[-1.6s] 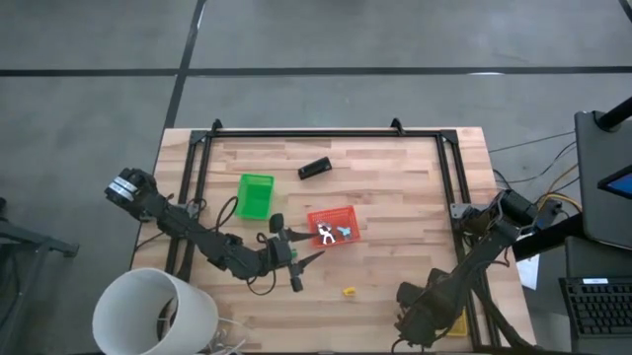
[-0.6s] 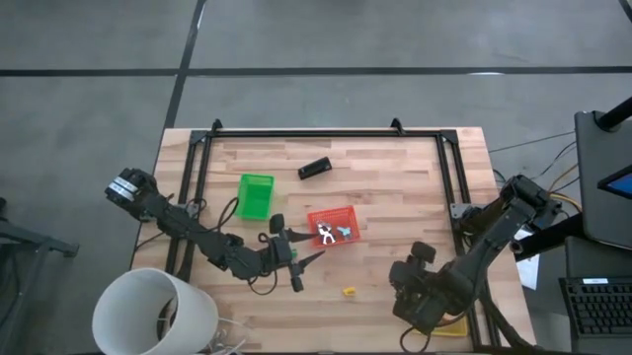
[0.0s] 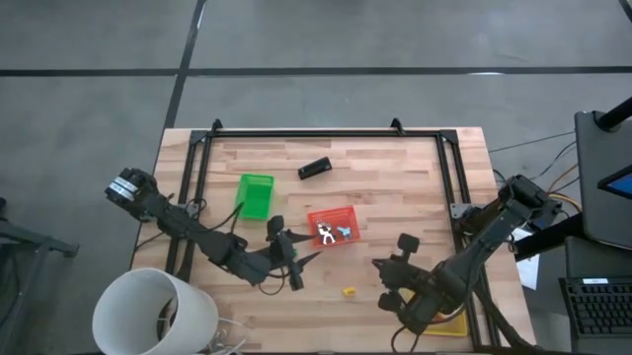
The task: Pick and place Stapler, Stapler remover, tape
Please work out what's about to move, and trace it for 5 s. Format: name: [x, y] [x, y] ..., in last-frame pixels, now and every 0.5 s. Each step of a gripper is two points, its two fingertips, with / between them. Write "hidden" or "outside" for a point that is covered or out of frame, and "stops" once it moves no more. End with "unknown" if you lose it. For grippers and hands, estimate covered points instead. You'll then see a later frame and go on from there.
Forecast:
small green staple remover: [291, 254] hidden hidden [291, 254] [291, 254] [291, 254] [291, 254] [291, 254] [290, 253] hidden [263, 209]
robot's left gripper: [313, 234]/[318, 249] [312, 249]/[314, 264] [297, 248]/[298, 262] [290, 244]/[291, 258] [290, 244]/[290, 258] [291, 245]/[291, 259] [294, 247]/[295, 259] [296, 249]/[296, 261] [296, 252]/[296, 255] [287, 227]/[288, 230] [259, 198]/[263, 201]
robot's right gripper: [373, 260]/[373, 260] [363, 253]/[363, 253] [360, 256]/[360, 256] [350, 251]/[350, 251] [358, 243]/[358, 243] stops

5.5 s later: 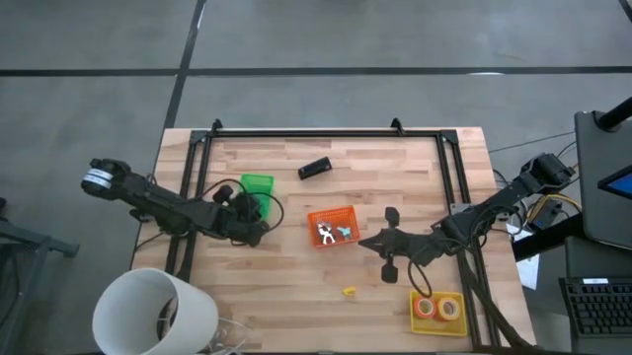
small yellow staple remover: [349, 291] [349, 291] [349, 291] [349, 291] [349, 291] [349, 291] hidden hidden [269, 202] [261, 197] [258, 195]
robot's left gripper: [257, 200]/[263, 206] [272, 201]/[280, 211] [306, 241]/[307, 256] [340, 272]/[339, 288] [354, 286]/[352, 302] [354, 288]/[352, 299] [350, 289]/[349, 293] [326, 254]/[326, 259] [287, 214]/[289, 218] [259, 194]/[263, 197] [257, 193]/[262, 196]
robot's right gripper: [359, 243]/[359, 243] [359, 263]/[359, 263] [358, 284]/[358, 273] [359, 258]/[360, 246] [368, 238]/[370, 228] stops

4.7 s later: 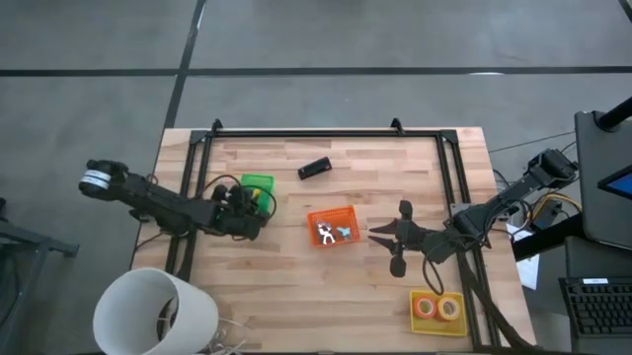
black stapler: [315, 168] [315, 168] [315, 168] [315, 168] [315, 168] [315, 168] [307, 169] [292, 173] [262, 183] [256, 192] [260, 196]
robot's left gripper: [257, 193]/[261, 196] [258, 192]/[266, 196] [287, 179]/[295, 189] [302, 165]/[309, 176] [307, 159]/[314, 169] [307, 165]/[313, 173] [307, 168]/[311, 174] [281, 172]/[287, 178] [252, 188]/[259, 193] [250, 197]/[257, 201] [256, 194]/[266, 202]

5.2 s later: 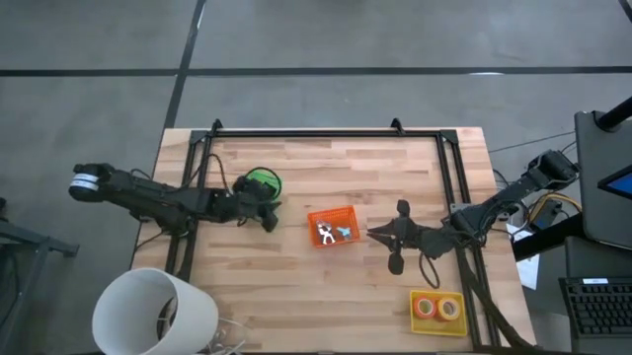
robot's left gripper: [274, 193]/[281, 201] [285, 209]/[285, 209] [257, 205]/[257, 206] [245, 206]/[245, 207] stops
robot's right gripper: [367, 234]/[368, 231] [369, 226]/[369, 226] [388, 224]/[388, 224] [393, 221]/[393, 221] [401, 222]/[401, 222] stops

